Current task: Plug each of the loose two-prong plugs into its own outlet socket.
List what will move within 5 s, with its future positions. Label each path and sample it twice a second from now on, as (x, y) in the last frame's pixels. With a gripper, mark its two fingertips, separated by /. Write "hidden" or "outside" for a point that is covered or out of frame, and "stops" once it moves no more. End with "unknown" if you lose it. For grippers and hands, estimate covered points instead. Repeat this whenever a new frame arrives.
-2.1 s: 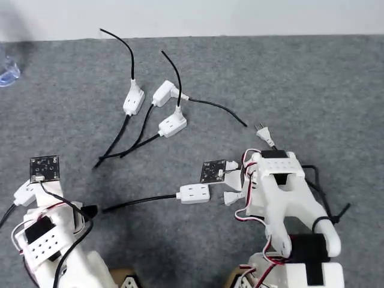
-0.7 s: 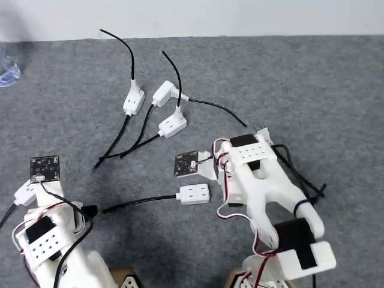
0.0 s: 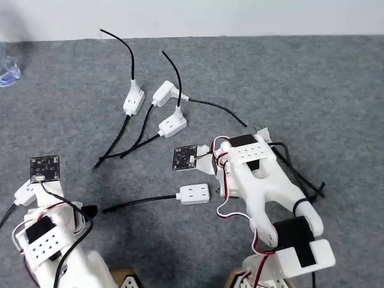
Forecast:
white two-prong plug with black cord: (230, 191) (229, 190) hidden hidden (243, 213) (240, 207) (238, 202) (237, 198) (236, 197) hidden hidden
right gripper: (233, 197)/(232, 182) (232, 196)/(231, 182) (240, 210)/(238, 194) (245, 221)/(243, 205) (242, 219)/(241, 206) (241, 213)/(239, 201) (240, 207)/(238, 195) (239, 204)/(237, 192) (239, 204)/(237, 192) (235, 208)/(232, 196) (238, 207)/(235, 195)

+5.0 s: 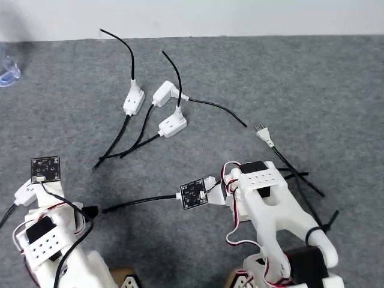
white two-prong plug with black cord: hidden hidden hidden (235, 206) (232, 202) (229, 196) hidden hidden hidden hidden hidden
left gripper: (65, 203)/(97, 209) (65, 203)/(97, 209) (76, 185)/(110, 190) (97, 167)/(133, 169) (140, 170)/(182, 170) (169, 185)/(208, 192) (170, 186)/(207, 194) (170, 184)/(207, 192) (161, 181)/(198, 187) (136, 178)/(173, 174) (110, 175)/(148, 162)
right gripper: (238, 207)/(235, 195) (237, 204)/(234, 193) (237, 208)/(237, 196) (235, 212)/(239, 200) (231, 208)/(237, 197) (224, 202)/(231, 191) (210, 202)/(216, 191) (208, 201)/(214, 191) (211, 200)/(217, 189) stops

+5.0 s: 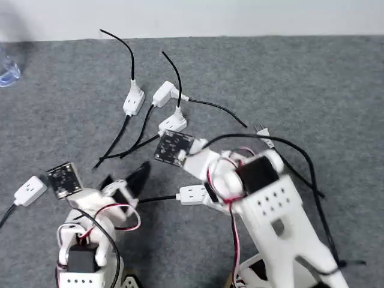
left gripper: (110, 175)/(148, 162) (85, 194)/(123, 177) stops
right gripper: (211, 199)/(216, 188) (208, 197)/(208, 185) (203, 194)/(203, 182) (205, 193)/(205, 181) (204, 193)/(204, 181) (204, 195)/(204, 183) (202, 198)/(202, 186) (202, 199)/(202, 187) (201, 200)/(201, 188) (202, 198)/(205, 181) (197, 168)/(209, 129)

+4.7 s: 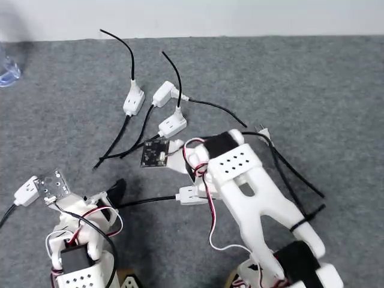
left gripper: (85, 196)/(124, 179) (85, 196)/(124, 179) (83, 194)/(121, 178) (75, 192)/(115, 182) (73, 179)/(114, 176) (111, 179)/(140, 191) (148, 179)/(166, 205) (173, 180)/(183, 212) (184, 182)/(192, 212) (182, 176)/(189, 198) (147, 138)/(160, 155)
right gripper: (203, 197)/(208, 176) (193, 148)/(211, 98) (229, 140)/(282, 102) (250, 173)/(311, 146) (255, 188)/(312, 162) (261, 188)/(311, 171) (266, 188)/(310, 180) (271, 188)/(313, 185) (274, 188)/(318, 186) stops

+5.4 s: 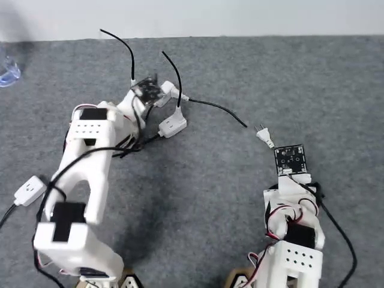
white outlet socket with black cord: (29, 191) (29, 191) (29, 191) (29, 191) (30, 191) (33, 191) (45, 191) (73, 186) (137, 194) (173, 204) (180, 207)
left gripper: (118, 128)/(131, 145) (117, 127)/(133, 147) (64, 115)/(89, 134) (9, 167)/(32, 189) (14, 186)/(33, 206) (21, 189)/(39, 207) (31, 188)/(45, 204) (59, 183)/(68, 201) (129, 186)/(136, 205) (165, 195)/(169, 215) (172, 197)/(182, 221)
right gripper: (274, 186)/(317, 184) (274, 186)/(317, 184) (272, 187)/(317, 182) (268, 188)/(313, 181) (268, 188)/(311, 181) (265, 189)/(307, 181) (265, 189)/(306, 181) (265, 189)/(306, 181) (265, 189)/(306, 181) (267, 188)/(311, 181) (268, 188)/(312, 180)

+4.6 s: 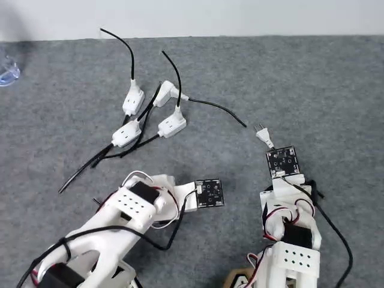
white outlet socket with black cord: (179, 206) (180, 207) (181, 208) (182, 207) (182, 204) (180, 199) (179, 198) (179, 198) (179, 198) (179, 199) (178, 202)
left gripper: (170, 197)/(174, 217) (173, 197)/(184, 222) (173, 199)/(186, 229) (175, 199)/(186, 228) (175, 195)/(185, 226) (171, 189)/(179, 213) (172, 188)/(180, 214) (173, 189)/(182, 219) (174, 189)/(183, 219) (175, 190)/(181, 213) (174, 193)/(177, 217)

